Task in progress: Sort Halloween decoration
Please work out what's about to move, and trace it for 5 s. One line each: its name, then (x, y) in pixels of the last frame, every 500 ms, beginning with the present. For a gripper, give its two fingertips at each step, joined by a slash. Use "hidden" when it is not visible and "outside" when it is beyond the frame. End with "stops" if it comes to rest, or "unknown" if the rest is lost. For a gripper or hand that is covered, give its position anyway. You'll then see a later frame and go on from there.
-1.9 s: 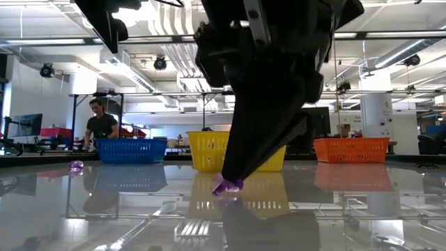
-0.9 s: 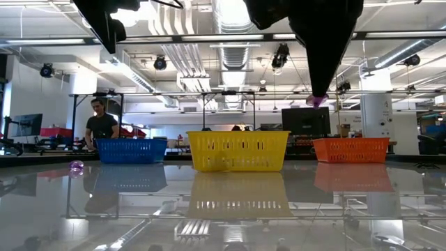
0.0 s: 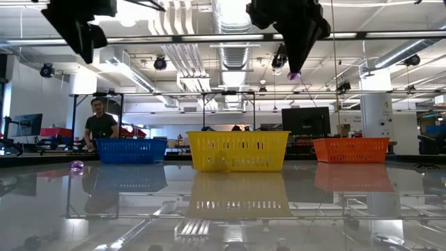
translucent purple toy ring: (294, 75) (298, 73) (320, 84) (343, 106) (347, 126) hidden hidden hidden hidden hidden hidden
robot's left gripper: (90, 61)/(81, 52) (88, 66)/(80, 59) (88, 65)/(80, 59) (89, 68)/(83, 62) (88, 68)/(84, 63) (89, 70)/(85, 64) (87, 70)/(82, 65) (85, 67)/(80, 61) (82, 62)/(76, 56) (78, 59)/(72, 53) (78, 59)/(72, 53)
robot's right gripper: (297, 72)/(297, 72) (300, 70)/(300, 70) (320, 81)/(320, 81) (345, 102)/(345, 101) (350, 123)/(350, 123) (351, 126)/(354, 125) (318, 106)/(324, 107) (330, 95)/(335, 98) (357, 104)/(367, 106) (402, 138)/(413, 136) (414, 151)/(425, 148)

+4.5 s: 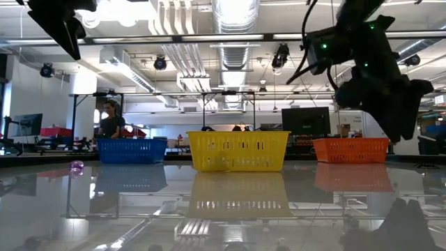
black toy spider: (426, 165) (426, 165) (426, 165) (426, 165) (421, 158) (381, 135) (307, 113) (246, 102) (202, 105) (169, 106) (151, 112)
robot's left gripper: (78, 59)/(72, 53) (78, 59)/(72, 53) (78, 59)/(73, 54) (83, 62)/(77, 56) (82, 60)/(77, 55) (81, 59)/(76, 54) (84, 58)/(78, 52) (83, 55)/(77, 49) (82, 54)/(77, 48) stops
robot's right gripper: (402, 138)/(413, 136) (414, 151)/(425, 148) (436, 174)/outside outside (424, 161)/(424, 161) (394, 131)/(394, 131) (310, 111)/(310, 111) (248, 100)/(249, 100) (204, 101)/(204, 101) (169, 101)/(170, 101) (149, 109)/(149, 109)

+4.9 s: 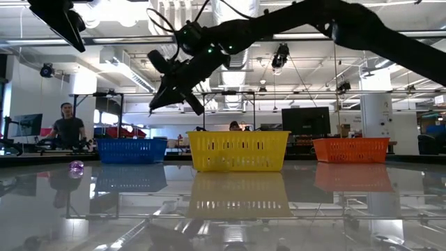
translucent purple toy ring: (76, 166) (76, 166) (76, 166) (76, 166) (76, 166) (76, 166) (76, 166) (76, 166) (76, 166) (76, 164) (78, 155)
robot's left gripper: (83, 51)/(78, 45) (84, 51)/(78, 45) (85, 53)/(80, 48) (85, 55)/(78, 46) (85, 86)/(77, 78) (101, 105)/(97, 97) (82, 138)/(81, 132) (75, 158)/(78, 152) (73, 170)/(75, 166) (70, 169)/(70, 168) (68, 161)/(68, 161)
robot's right gripper: (152, 106)/(152, 107) (149, 117)/(151, 118) (160, 97)/(166, 103) (211, 62)/(217, 67) (233, 28)/(238, 34) (251, 36)/(256, 40) (258, 25)/(262, 29) (260, 22)/(264, 26) stops

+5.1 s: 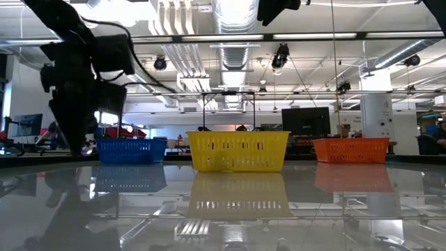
translucent purple toy ring: (79, 153) (117, 127) (154, 102) (175, 90) (185, 79) (191, 65) (191, 65) (191, 65) (192, 66) (192, 71) (193, 71)
robot's left gripper: (74, 155)/(74, 155) (138, 95)/(138, 95) (166, 88)/(166, 88) (172, 91)/(172, 91) (185, 78)/(185, 78) (190, 67)/(190, 67) stops
robot's right gripper: (260, 21)/(264, 26) (260, 21)/(264, 26) (258, 23)/(260, 28) (232, 35)/(234, 41) (206, 51)/(208, 55) (200, 57)/(202, 60) (194, 59)/(196, 61) (193, 60)/(195, 62) (194, 61)/(195, 62) (195, 69)/(195, 70) (194, 68)/(195, 68)

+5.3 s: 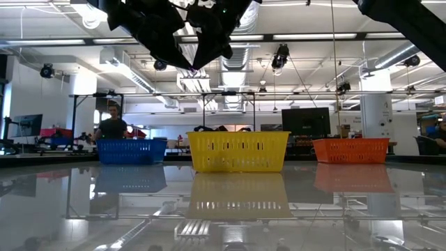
translucent purple toy ring: (193, 71) (191, 72) (190, 70) (193, 58) (195, 65) (193, 63) (191, 61) (191, 108) (191, 154) (191, 163) (191, 163)
robot's left gripper: (191, 66)/(191, 66) (189, 69)/(189, 69) (188, 66)/(188, 66) (190, 55)/(190, 55) (193, 60)/(193, 60) (192, 57)/(192, 57) (193, 56)/(193, 56) (193, 56)/(193, 56) (178, 73)/(178, 73) (166, 77)/(166, 77) (156, 75)/(156, 75)
robot's right gripper: (194, 68)/(195, 68) (195, 63)/(195, 63) (200, 64)/(201, 64) (198, 61)/(200, 64) (198, 58)/(200, 63) (196, 59)/(199, 64) (192, 58)/(195, 62) (194, 59)/(197, 64) (205, 69)/(208, 73) (210, 102)/(214, 104) (200, 115)/(203, 117)

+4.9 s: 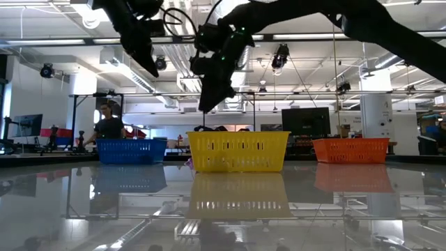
robot's left gripper: (158, 76)/(158, 76) (151, 70)/(151, 70) (150, 68)/(150, 68) (150, 68)/(150, 68) (150, 68)/(150, 68) (150, 68)/(150, 68) (151, 68)/(151, 68) (150, 68)/(150, 68) (150, 69)/(150, 69) stops
robot's right gripper: (202, 108)/(205, 111) (197, 143)/(202, 145) (186, 145)/(193, 147) (183, 143)/(190, 146) (186, 147)/(194, 149) (186, 153)/(194, 156) (187, 164)/(196, 166) (189, 165)/(190, 166) (201, 161)/(201, 161) (232, 146)/(232, 146) (264, 127)/(264, 127)

